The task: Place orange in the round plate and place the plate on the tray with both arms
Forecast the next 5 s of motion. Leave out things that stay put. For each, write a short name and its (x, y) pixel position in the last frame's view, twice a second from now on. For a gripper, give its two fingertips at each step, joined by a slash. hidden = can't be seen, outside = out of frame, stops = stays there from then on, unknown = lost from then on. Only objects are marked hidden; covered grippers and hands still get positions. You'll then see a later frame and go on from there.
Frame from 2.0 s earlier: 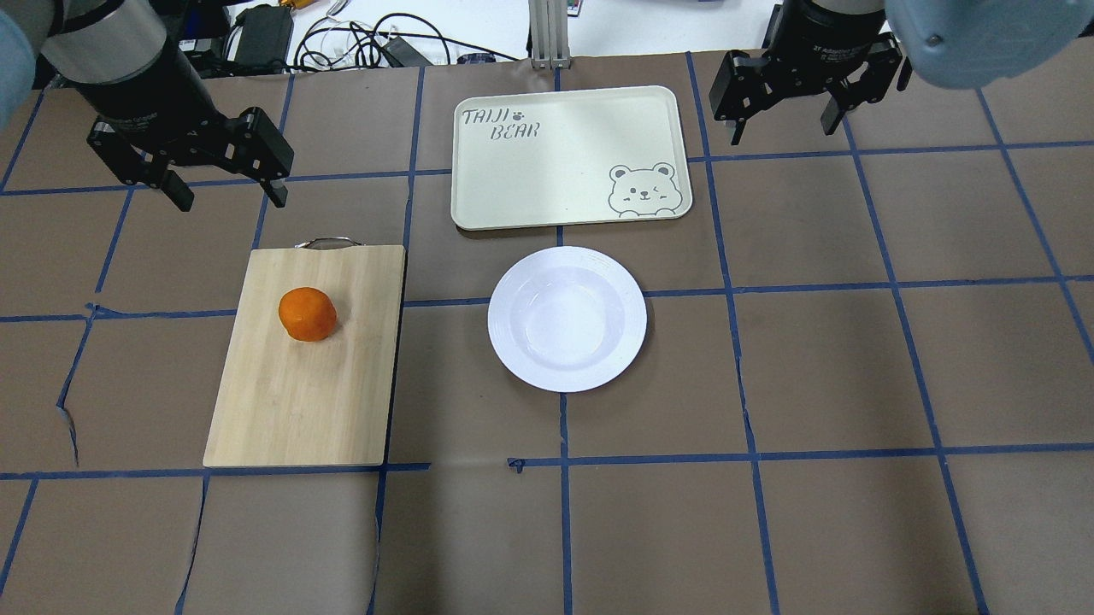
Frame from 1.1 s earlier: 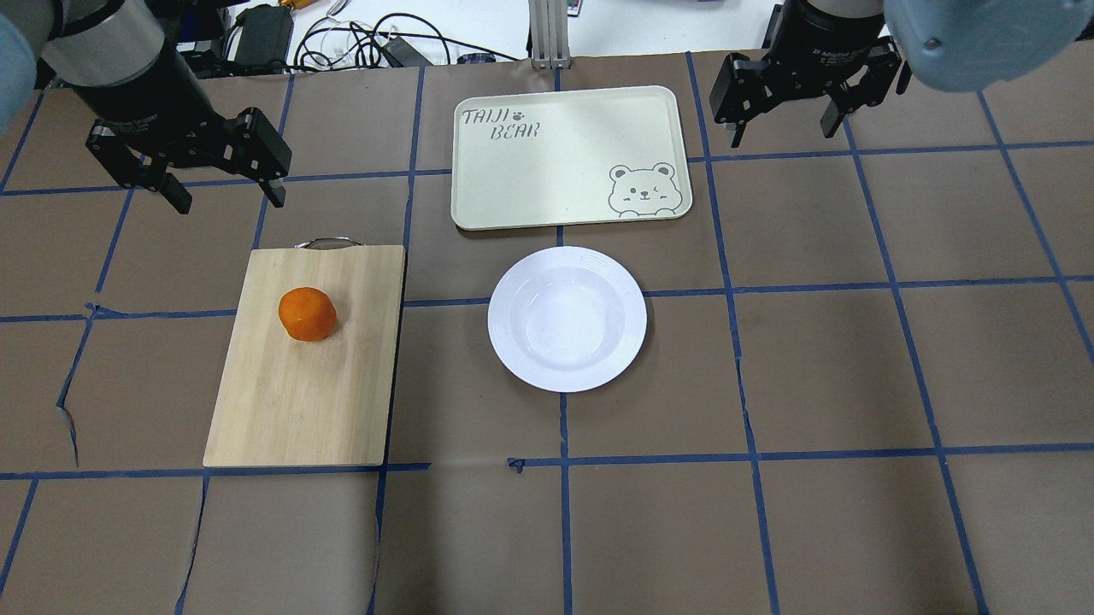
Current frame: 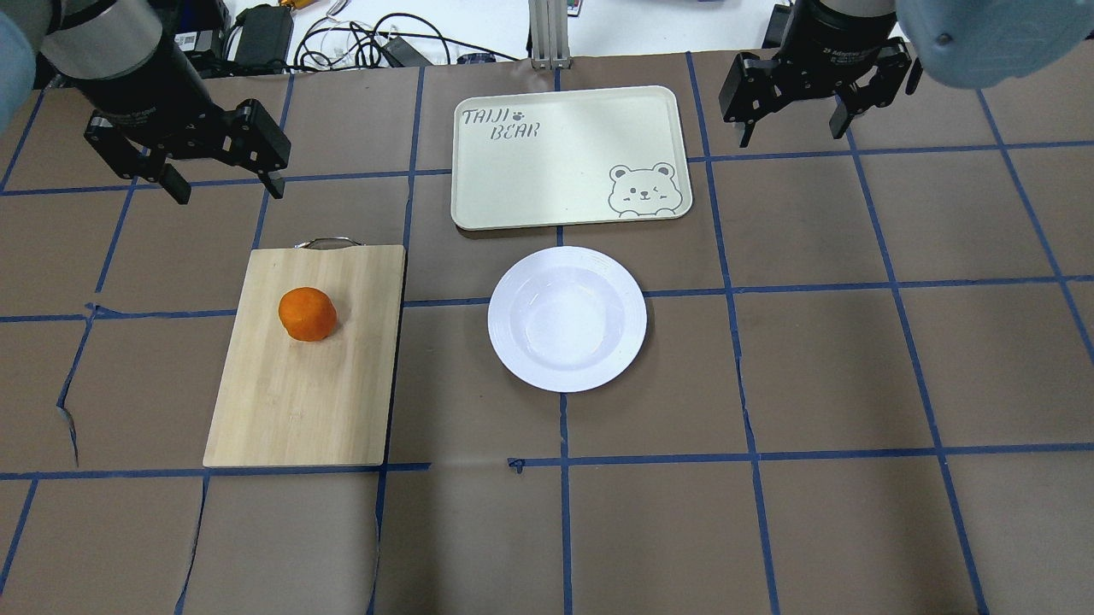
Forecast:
orange: (308, 314) (308, 314) (308, 314) (308, 314) (308, 314) (308, 314) (308, 314) (308, 315) (311, 316) (305, 285) (385, 242)
robot's left gripper: (189, 196)/(276, 190) (187, 191)/(274, 185) (190, 180)/(274, 173) (212, 214)/(285, 204) (250, 261)/(312, 241) (269, 291)/(329, 277) (282, 308)/(339, 296) (287, 314)/(341, 303) (290, 317)/(338, 307) (287, 282)/(332, 268) (355, 241)/(398, 219)

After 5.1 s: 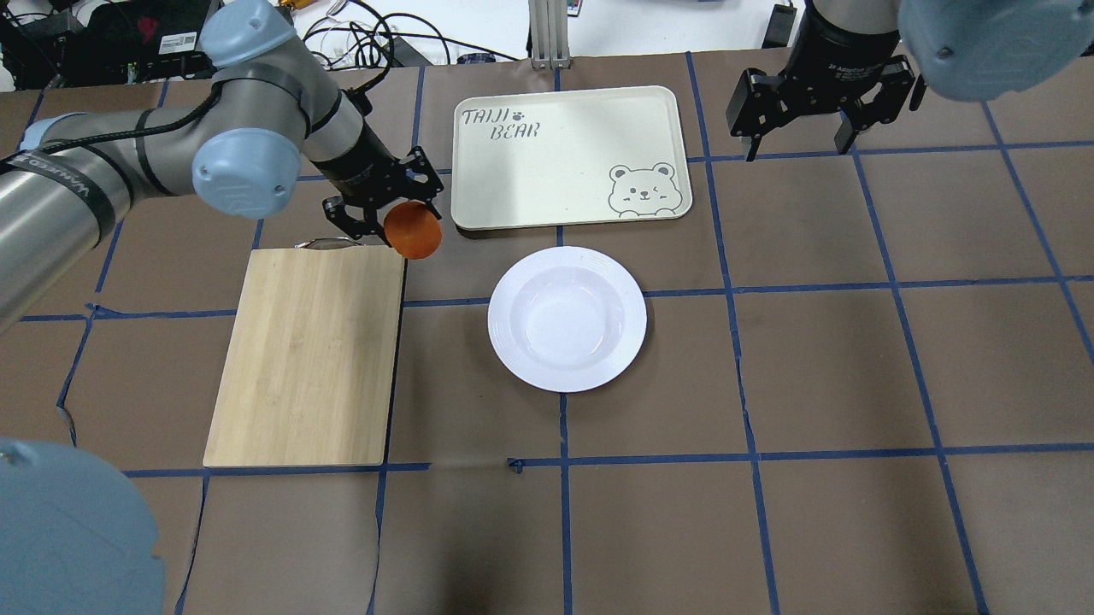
orange: (412, 229) (511, 256) (545, 284) (561, 298) stops
robot's left gripper: (390, 241)/(432, 216) (492, 266)/(533, 239) (523, 294)/(564, 268) (539, 311)/(580, 285) (542, 309)/(584, 280) (522, 273)/(574, 237) (420, 223)/(479, 196) (300, 193)/(367, 167) (242, 174)/(316, 148) (221, 196)/(300, 181) (205, 218)/(286, 209)
robot's right gripper: (751, 154)/(835, 147) (753, 155)/(837, 149) (753, 157)/(836, 150) (748, 158)/(831, 153) (743, 155)/(824, 155) (730, 164)/(806, 168) (680, 204)/(743, 215) (633, 273)/(686, 287) (616, 300)/(665, 318) (598, 311)/(645, 330) (595, 318)/(638, 336)

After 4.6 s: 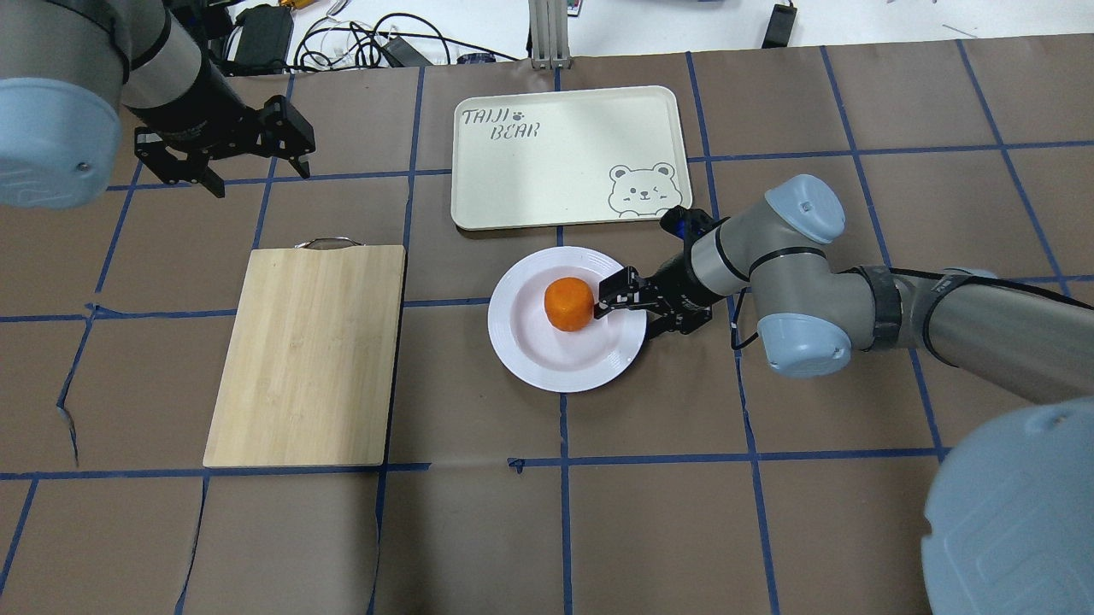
orange: (569, 304) (567, 303) (565, 294) (562, 267) (561, 230) (561, 186) (561, 142) stops
white round plate: (568, 318) (568, 318) (567, 310) (564, 281) (562, 242) (562, 197) (562, 152) stops
robot's left gripper: (219, 201)/(298, 188) (204, 219)/(286, 209) (199, 217)/(282, 209) (200, 221)/(284, 213) (203, 221)/(286, 217) stops
robot's right gripper: (595, 312)/(642, 331) (596, 318)/(638, 336) (601, 324)/(626, 334) (610, 320)/(613, 322) (609, 245)/(612, 247) (604, 174)/(607, 176) (605, 168)/(609, 170) (613, 130)/(648, 150) (674, 96)/(734, 108) (741, 123)/(823, 120) (737, 141)/(821, 138)

